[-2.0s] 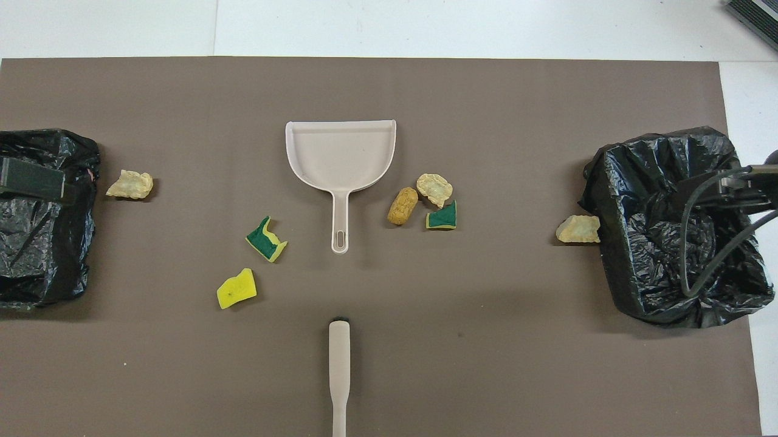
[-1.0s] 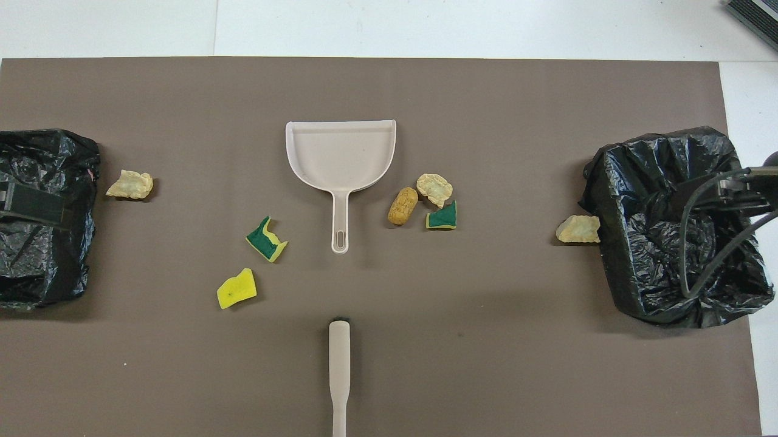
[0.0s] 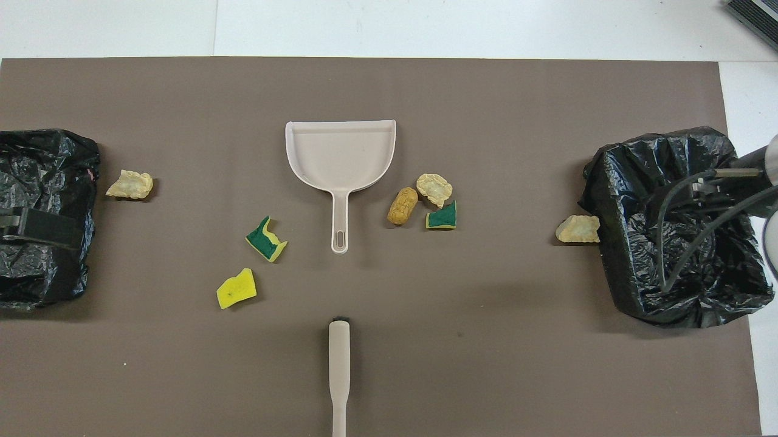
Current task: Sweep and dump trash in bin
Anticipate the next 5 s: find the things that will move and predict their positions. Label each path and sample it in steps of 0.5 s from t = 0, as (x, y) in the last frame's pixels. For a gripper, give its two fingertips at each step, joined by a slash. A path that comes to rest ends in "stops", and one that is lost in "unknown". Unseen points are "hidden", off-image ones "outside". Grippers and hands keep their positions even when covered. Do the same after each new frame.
beige hand brush: (339, 381) (339, 381) (339, 381) (339, 381) (339, 381) (339, 381) (339, 381) (339, 381) (339, 381) (345, 384) (295, 337)
robot's left gripper: (75, 241)/outside (74, 238)/outside (73, 235)/outside (84, 236)/(7, 238) (128, 252)/(56, 250) (244, 336)/(182, 328) (327, 408)/(271, 400) outside outside outside/(334, 436) (294, 373)/(279, 373)
robot's right gripper: (711, 211)/(649, 209) (651, 190)/(594, 193) (561, 158)/(509, 160) (471, 164)/(423, 162) (434, 176)/(387, 170) (433, 176)/(386, 169) (439, 184)/(392, 179) (448, 184)/(402, 179) stops

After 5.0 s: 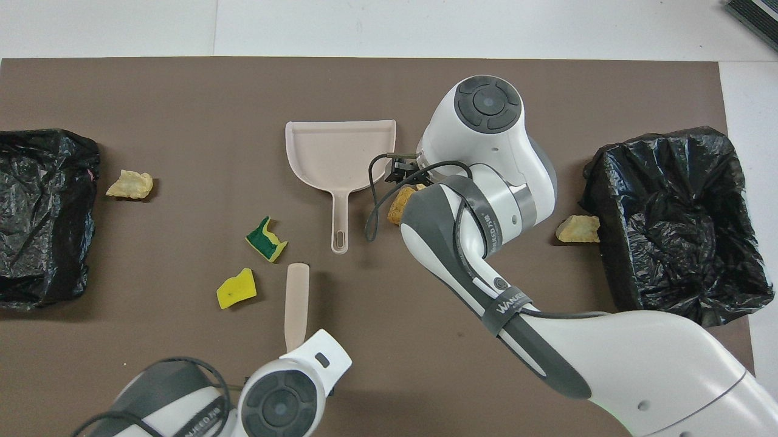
beige dustpan: (340, 168) (340, 168) (340, 168) (341, 167) (348, 162) (364, 147) (370, 154) (362, 185) (369, 212) (363, 216) (361, 217)
beige hand brush: (294, 336) (192, 243) (113, 187) (90, 193) (135, 219) (190, 239) (186, 265) (181, 297) (213, 293) (261, 287) (306, 295)
crumpled pale yellow scrap: (130, 185) (130, 185) (130, 185) (135, 187) (169, 207) (227, 224) (243, 225) (243, 225) (247, 223) (275, 214) (300, 209)
green and yellow sponge piece: (266, 240) (266, 240) (266, 240) (266, 240) (266, 240) (276, 245) (280, 246) (280, 246) (281, 246) (297, 242) (345, 248)
yellow sponge piece: (237, 288) (237, 288) (237, 288) (237, 288) (237, 288) (237, 288) (237, 288) (238, 287) (247, 285) (291, 280) (319, 291)
robot's left gripper: (293, 372)/(278, 372) (194, 279)/(178, 278) (116, 223)/(100, 222) (87, 230)/(71, 228) (126, 255)/(111, 254) (203, 280)/(189, 277) (185, 303)/(168, 304) (201, 338)/(186, 344) (234, 322)/(221, 327) (274, 320)/(261, 322) (319, 328)/(305, 327)
robot's right gripper: (447, 187)/(400, 182) (403, 200)/(356, 202) (371, 223)/(325, 225) (367, 224)/(339, 226) (365, 219)/(347, 221) (391, 197)/(377, 200) (419, 193)/(407, 202) (421, 193)/(417, 208) (429, 197)/(429, 212) stops

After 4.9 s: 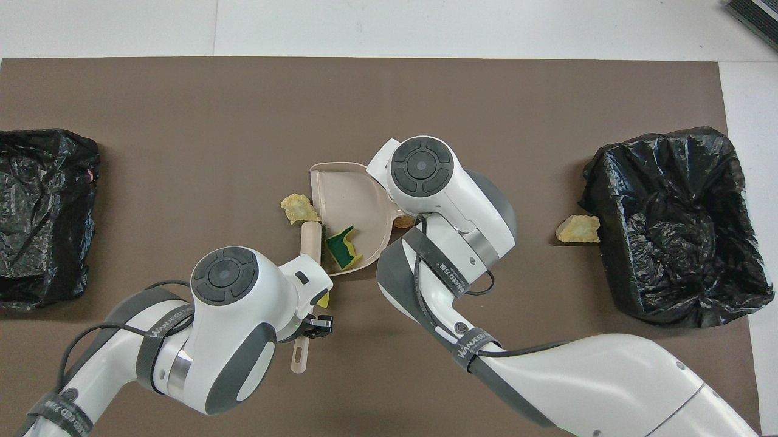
beige dustpan: (361, 217) (361, 217) (364, 217) (374, 218) (383, 234) (383, 234) (383, 234) (382, 234) (375, 233) (369, 237) (367, 236)
beige hand brush: (306, 295) (305, 293) (282, 302) (266, 322) (287, 363) (315, 321) (338, 294) (335, 289) (283, 253) (256, 233) (287, 250)
crumpled pale yellow scrap: (300, 209) (301, 209) (301, 210) (303, 210) (303, 210) (303, 210) (303, 210) (303, 210) (303, 210) (302, 210) (332, 219)
green and yellow sponge piece: (344, 248) (348, 248) (352, 249) (361, 251) (373, 266) (373, 266) (373, 266) (372, 266) (364, 265) (356, 270) (353, 270)
yellow sponge piece: (319, 291) (322, 291) (309, 292) (304, 296) (304, 295) (324, 273) (348, 233) (359, 231) (349, 228) (345, 232) (360, 235)
robot's left gripper: (314, 331)/(300, 330) (329, 323)/(314, 322) (305, 338)/(291, 343) (295, 351)/(282, 360) (318, 383)/(305, 392) (347, 342)/(336, 351) (366, 321)/(353, 327) (356, 326)/(342, 329) (295, 288)/(280, 290) (253, 262)/(240, 261) (281, 284)/(268, 281)
robot's right gripper: (424, 197)/(426, 212) (424, 197)/(426, 212) (426, 198)/(427, 213) (437, 201)/(438, 216) (445, 208)/(448, 222) (444, 207)/(448, 222) (444, 207)/(448, 222) (444, 207)/(447, 222) (438, 211)/(440, 226) (433, 223)/(434, 239) (430, 223)/(431, 238)

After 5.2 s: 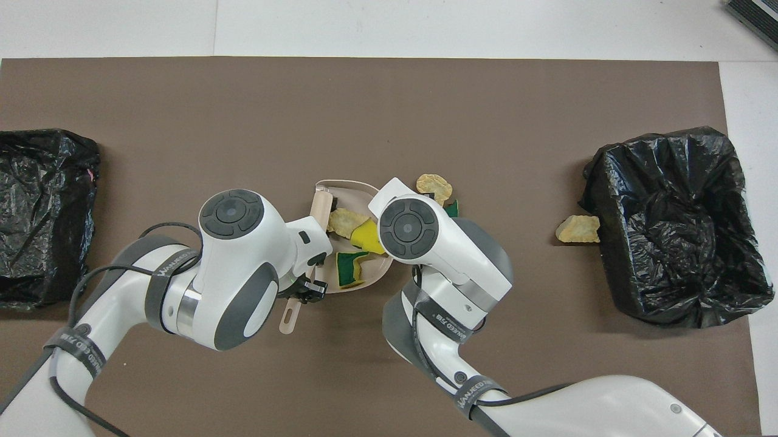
beige dustpan: (366, 235) (367, 231) (388, 208) (457, 191) (547, 184) (659, 203) (724, 217) (757, 225) (764, 229) (771, 227) (770, 216)
beige hand brush: (306, 261) (303, 260) (280, 268) (308, 340) (337, 383) (346, 396) (351, 398) stops
crumpled pale yellow scrap: (348, 223) (346, 219) (370, 195) (434, 179) (520, 171) (628, 189) (688, 203) (708, 211) (680, 210) (665, 191) (665, 191)
green and yellow sponge piece: (351, 269) (350, 263) (370, 242) (437, 229) (524, 223) (634, 241) (703, 254) (739, 261) (735, 265) (720, 264) (695, 256)
yellow sponge piece: (368, 237) (368, 233) (394, 212) (463, 197) (551, 190) (663, 209) (727, 219) (754, 223) (732, 226) (693, 222) (695, 218)
robot's left gripper: (306, 296)/(293, 293) (305, 296)/(292, 294) (286, 309)/(271, 308) (312, 379)/(297, 379) outside outside outside (380, 398)/(330, 403) (332, 303)/(273, 305) (275, 279)/(209, 281) (206, 257)/(135, 257)
robot's right gripper: (431, 223)/(431, 238) (431, 220)/(431, 235) (460, 202)/(459, 218) (531, 180)/(532, 197) (629, 165)/(630, 182) (744, 176)/(749, 193) outside outside outside outside outside

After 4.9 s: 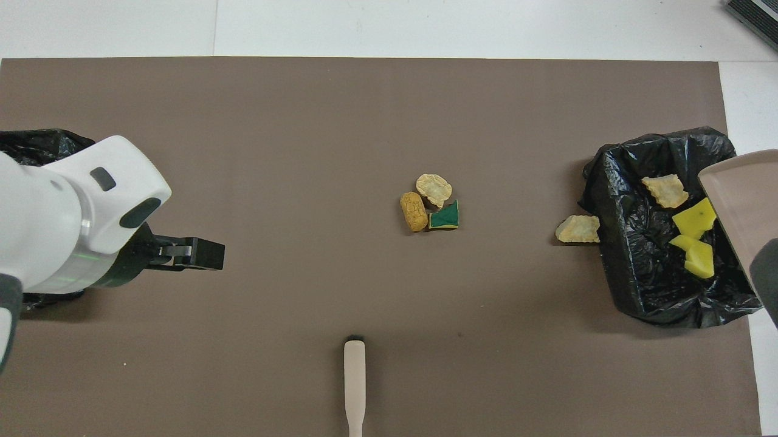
beige dustpan: (773, 216) (750, 213) (698, 197) (630, 168) (541, 161) (452, 174) (370, 191) (341, 205) stops
robot's left gripper: (214, 261)/(144, 260) (129, 232)/(55, 233) (99, 218)/(22, 216) (89, 218)/(10, 212) (91, 217)/(14, 211) (85, 214)/(7, 209) (87, 215)/(10, 209) (87, 215)/(9, 209) (97, 216)/(20, 209) (105, 214)/(28, 205) (126, 216)/(51, 205)
robot's right gripper: outside outside outside (726, 183)/(717, 201) (610, 215)/(595, 227) (488, 246)/(471, 252) (385, 264)/(368, 266) (352, 268)/(337, 269) (380, 246)/(336, 246) (400, 271)/(349, 264) (395, 375)/(344, 371)

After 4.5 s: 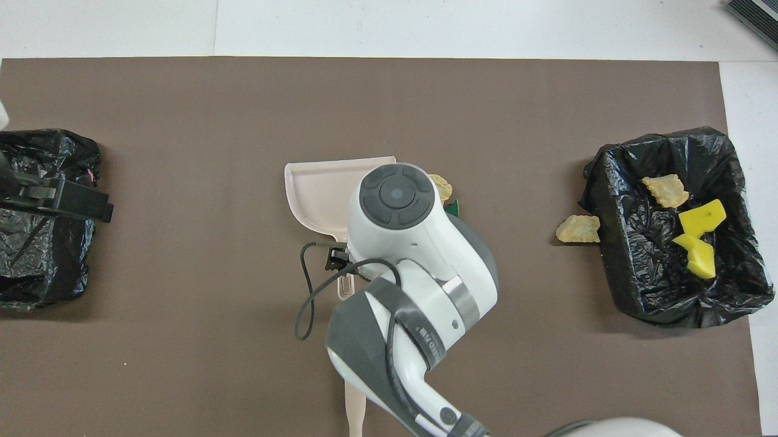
beige dustpan: (342, 206) (342, 206) (342, 206) (342, 206) (342, 206) (342, 206) (342, 204) (325, 186) (310, 183) (302, 194) (308, 209)
beige hand brush: (355, 398) (355, 398) (355, 398) (356, 398) (367, 399) (402, 381) (443, 339) (551, 279) (602, 260) (580, 268) (516, 274)
crumpled pale yellow scrap: (579, 229) (579, 229) (579, 229) (579, 229) (579, 229) (579, 229) (579, 229) (579, 229) (577, 230) (557, 235) (491, 245)
robot's left gripper: (105, 214)/(28, 205) (127, 216)/(52, 205) (261, 221)/(199, 213) (350, 257)/(300, 254) (366, 261)/(322, 260) (364, 257)/(326, 256) (347, 245)/(331, 244) (318, 230)/(303, 225) (285, 223)/(273, 213) (261, 222)/(254, 207) (264, 232)/(259, 217)
robot's right gripper: (400, 272)/(349, 265) (395, 376)/(344, 373) outside outside outside outside (442, 381)/(428, 377) (554, 315)/(540, 314) (620, 290)/(606, 291) (604, 297)/(590, 300) (526, 310)/(514, 313)

